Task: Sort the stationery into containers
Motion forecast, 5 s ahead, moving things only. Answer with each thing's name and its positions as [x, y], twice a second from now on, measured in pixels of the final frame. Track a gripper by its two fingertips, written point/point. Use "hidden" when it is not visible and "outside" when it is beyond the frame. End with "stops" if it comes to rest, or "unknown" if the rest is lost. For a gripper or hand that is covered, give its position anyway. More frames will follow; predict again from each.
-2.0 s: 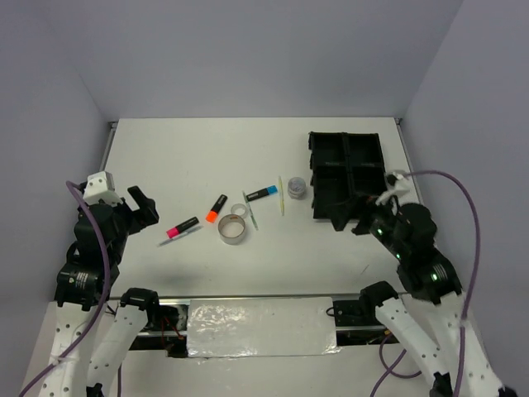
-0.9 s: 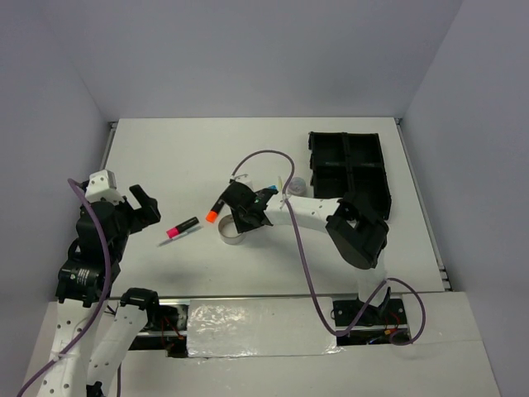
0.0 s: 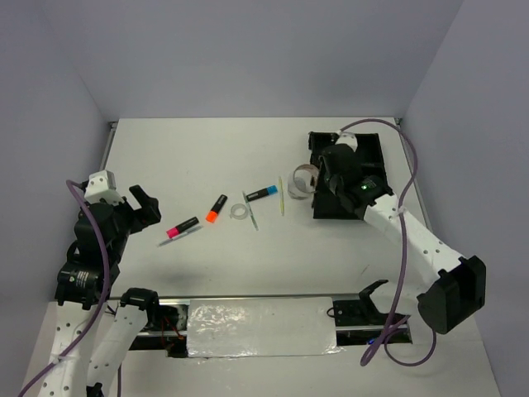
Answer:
large tape roll: [304, 179] [334, 178] [332, 186] [330, 191] stops
small clear tape roll: [239, 212] [239, 212] [239, 212] [239, 212] hidden hidden hidden hidden [337, 168] [336, 178] [332, 188]
robot's right gripper: [320, 180]/[321, 180] [351, 185]/[351, 185] [338, 175]/[357, 180] [266, 188]/[279, 185] [233, 210]/[242, 203] [235, 217]/[242, 209] [236, 222]/[240, 217] [235, 202]/[235, 201] [334, 167]/[335, 167] [331, 176]/[332, 176] [327, 180]/[332, 180]

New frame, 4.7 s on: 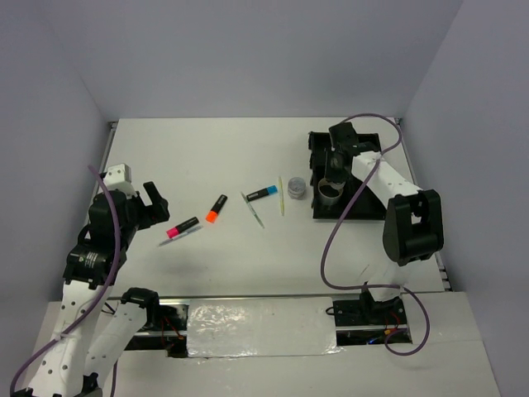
small clear tape roll: [336, 182] [329, 191] stops
small round jar of clips: [297, 187] [297, 187] [297, 187] [297, 187] [296, 187] [294, 188] [297, 176] [335, 136] [330, 146] [329, 155] [329, 155]
robot's right gripper: [330, 180]/[331, 181] [322, 181]/[335, 183] [273, 175]/[298, 170] [279, 184]/[303, 176] [281, 186]/[304, 178] [284, 188]/[303, 182] [283, 177]/[300, 172] [328, 127]/[346, 128] [323, 140]/[340, 141] [309, 136]/[335, 137] [267, 183]/[285, 180]

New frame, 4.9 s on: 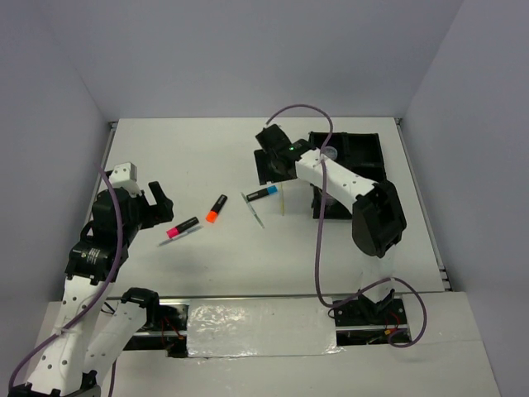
thin yellow pen: [281, 196] [281, 196] [287, 195] [288, 194] [316, 160] [371, 123] [368, 141] [361, 153] stops
robot's right gripper: [265, 181]/[283, 178] [276, 193]/[288, 191] [286, 197]/[289, 197] [288, 198]/[288, 198] [305, 176]/[305, 176] [370, 125]/[370, 125] [362, 149]/[362, 149] [345, 138]/[357, 144] [247, 196]/[260, 189] [250, 208]/[260, 203] [247, 212]/[247, 212]

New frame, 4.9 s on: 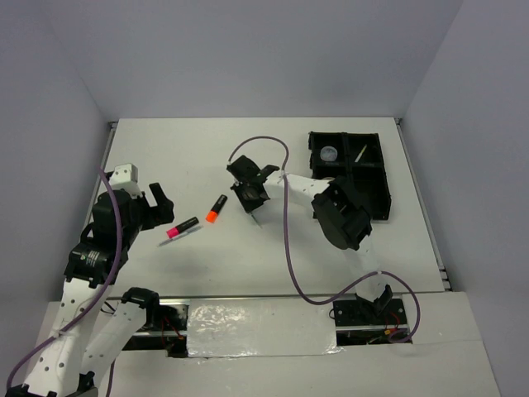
thin green pen: [250, 210] [308, 142] [364, 140] [361, 145] [358, 151] stops
robot's left gripper: [141, 208]/[171, 202] [142, 208]/[172, 202] [142, 208]/[172, 202] [143, 208]/[173, 203] [144, 208]/[174, 203] [148, 215]/[177, 205] [163, 252]/[177, 232] [171, 254]/[181, 236] [173, 247]/[182, 228] stops
robot's right gripper: [248, 211]/[248, 211] [269, 174]/[269, 174] [368, 139]/[368, 139] [362, 139]/[364, 140] [354, 134]/[365, 140] [275, 180]/[290, 178] [289, 198]/[306, 196] stops

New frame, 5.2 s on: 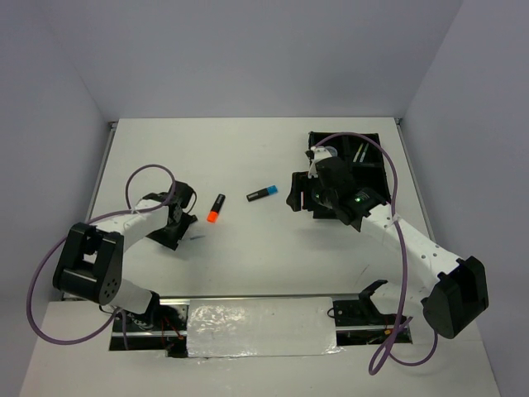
thin blue pen: [182, 239] [189, 244] [207, 244] [243, 210] [279, 203] [285, 206] [315, 180] [360, 143] [365, 143] [361, 148] [361, 153]
pink-capped highlighter: [182, 224] [183, 220] [184, 213] hidden [184, 213] stops
robot's left gripper: [174, 246]/[184, 228] [193, 240]/[194, 238] [201, 243]/[202, 242] [246, 202]/[248, 202] [279, 206]/[281, 207] [284, 206]/[285, 207] [256, 195]/[279, 196] [180, 210]/[210, 211] [169, 220]/[199, 223] [165, 219]/[194, 223] [146, 216]/[177, 212]
robot's right gripper: [288, 200]/[304, 197] [287, 200]/[303, 197] [277, 209]/[291, 205] [304, 189]/[323, 187] [292, 195]/[304, 193] [279, 194]/[285, 194] [303, 166]/[305, 166] [376, 127]/[377, 128] [369, 133]/[371, 134] [359, 130]/[374, 137] [285, 135]/[311, 139]

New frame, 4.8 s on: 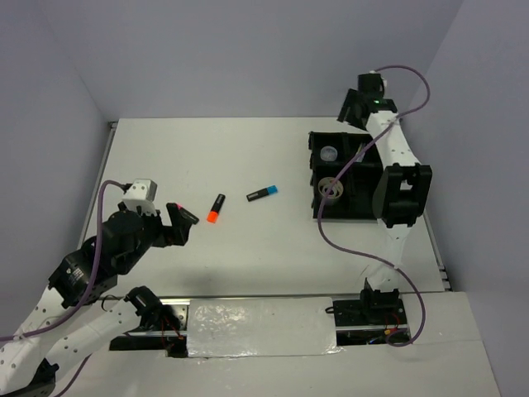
blue-capped highlighter: [262, 194] [262, 194] [262, 194] [266, 199] [288, 183] [353, 173] [366, 192] [367, 196] stops
orange-capped highlighter: [217, 208] [217, 208] [217, 208] [217, 208] [217, 208] [217, 208] [217, 208] [217, 208] [217, 208] [223, 211] [246, 220]
robot's left gripper: [160, 218]/[190, 219] [140, 216]/[171, 210] [138, 216]/[169, 211] [136, 217]/[167, 211] [134, 217]/[165, 211] [136, 217]/[167, 211] [138, 216]/[169, 211] [138, 216]/[169, 211] [125, 220]/[156, 209] [124, 220]/[154, 210] [120, 222]/[150, 210]
robot's right gripper: [341, 121]/[360, 127] [265, 160]/[289, 170] [262, 178]/[281, 193] [268, 193]/[275, 198] [267, 200]/[273, 202] [360, 169]/[367, 173] [370, 179]/[377, 183] [334, 165]/[360, 174] [204, 178]/[230, 182] [210, 202]/[232, 204] [245, 219]/[246, 219]

